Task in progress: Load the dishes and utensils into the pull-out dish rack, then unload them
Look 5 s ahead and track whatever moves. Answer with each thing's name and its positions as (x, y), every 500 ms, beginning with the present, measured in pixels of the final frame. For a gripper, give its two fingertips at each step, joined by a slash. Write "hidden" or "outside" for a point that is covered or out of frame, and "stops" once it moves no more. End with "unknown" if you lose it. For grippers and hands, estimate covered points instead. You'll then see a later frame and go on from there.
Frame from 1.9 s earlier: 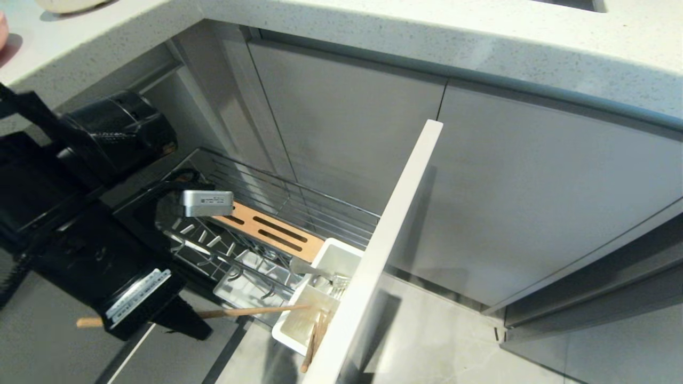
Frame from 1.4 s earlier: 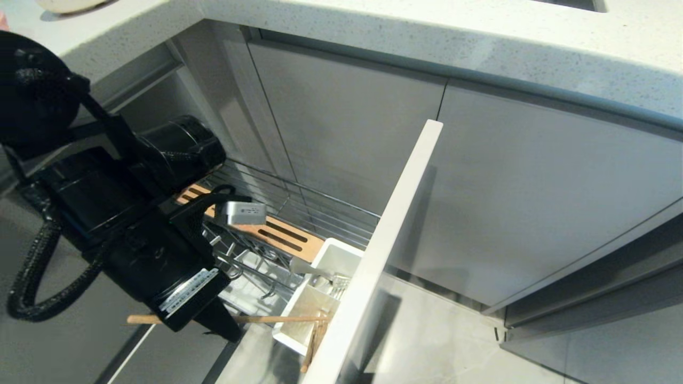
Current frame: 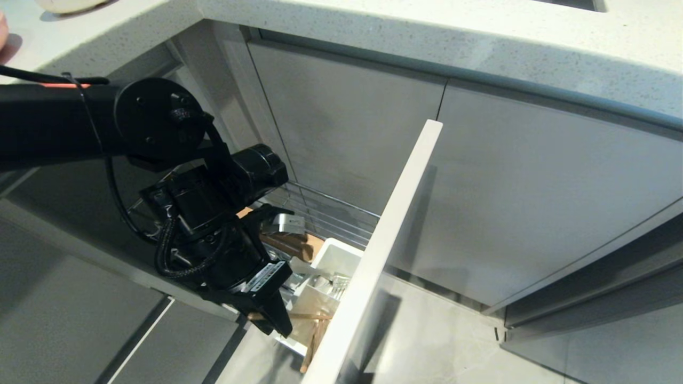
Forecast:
robot's left gripper: (271, 330)/(288, 335) (257, 324)/(296, 336) (231, 307)/(258, 318) (171, 246)/(172, 246) (8, 51)/(8, 49) outside outside outside outside outside outside

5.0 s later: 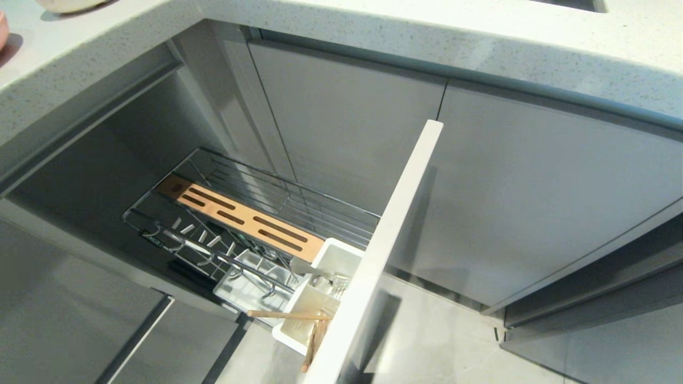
wooden chopstick: hidden hidden hidden hidden hidden hidden (94, 33) (119, 157) (129, 268) (132, 318) (144, 333)
robot's left gripper: outside outside outside outside outside outside (0, 12)/(1, 6) (79, 196)/(81, 196) (49, 317)/(50, 321) (58, 354)/(58, 359) (86, 360)/(86, 365)

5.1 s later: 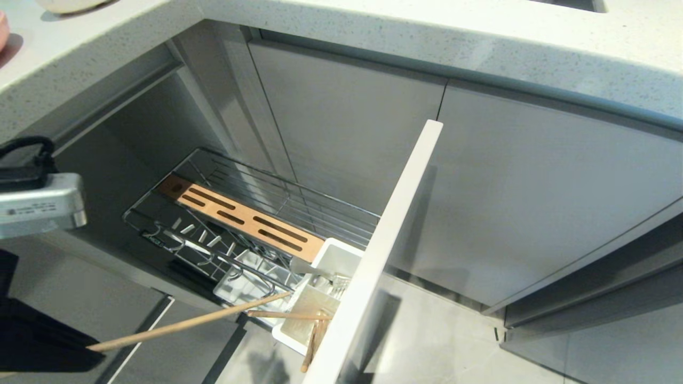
wooden chopstick: (146, 335) (177, 345) (200, 330) (222, 313) (223, 305) (200, 305) (199, 309) (200, 318) (206, 324) (221, 329) (235, 331)
robot's left gripper: (92, 359)/(92, 364) (104, 372)/(104, 377) (169, 330)/(170, 332) (201, 320)/(203, 322) (202, 318)/(205, 319) (170, 316)/(172, 319) (172, 323)/(174, 326) (167, 333)/(168, 337) (167, 338)/(168, 341) (185, 343)/(187, 346) (216, 345)/(218, 347)

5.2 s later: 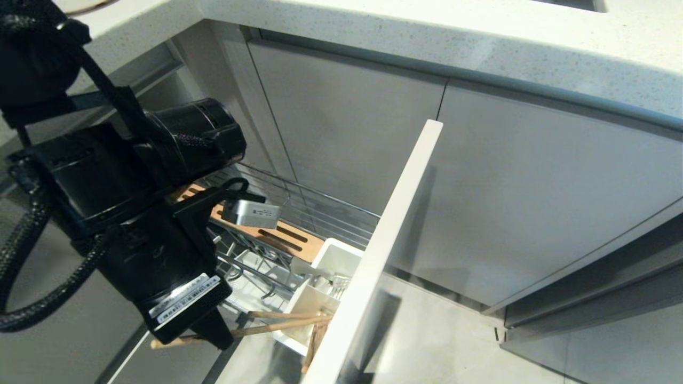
wooden chopstick: (241, 332) (260, 325) (271, 330) (277, 330) (277, 322) (279, 318) (282, 318) stops
robot's left gripper: (226, 345)/(228, 347) (255, 335)/(257, 337) (271, 343)/(273, 344) (278, 345)/(280, 346) (269, 340)/(293, 353) (251, 330)/(296, 355) (242, 332)/(293, 370) (233, 336)/outside (185, 335)/(211, 378) (109, 267)/(109, 268) outside

